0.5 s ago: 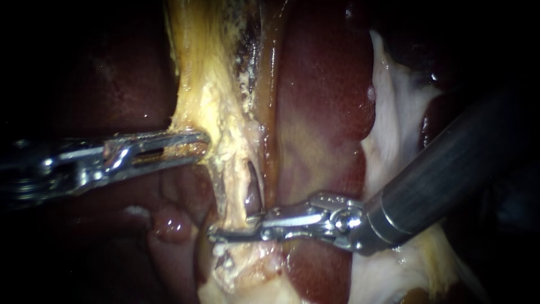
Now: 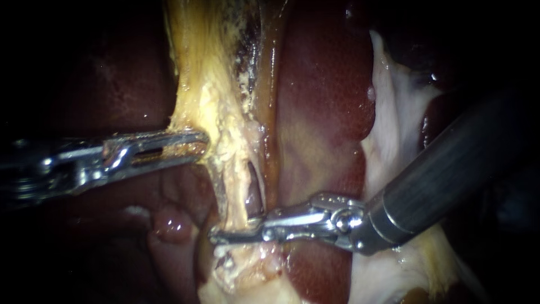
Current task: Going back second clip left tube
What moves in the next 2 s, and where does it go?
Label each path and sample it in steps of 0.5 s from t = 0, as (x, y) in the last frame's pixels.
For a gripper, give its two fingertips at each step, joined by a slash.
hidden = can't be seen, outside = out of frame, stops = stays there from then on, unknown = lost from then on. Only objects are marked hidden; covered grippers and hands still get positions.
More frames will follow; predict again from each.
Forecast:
yellowish tissue with duct: (226, 139) (226, 139) (226, 139) (232, 138) (241, 135)
white surgical clip: (235, 232) (237, 226) (239, 224) (242, 223) (246, 223)
left gripper: (208, 137)/(205, 155) (206, 137)/(204, 155) (206, 137)/(204, 155) (215, 133)/(213, 150) (228, 128)/(226, 144)
right gripper: (213, 230)/(212, 238) (251, 203)/(249, 237) (290, 171)/(294, 218) (311, 147)/(314, 200) (314, 147)/(317, 201)

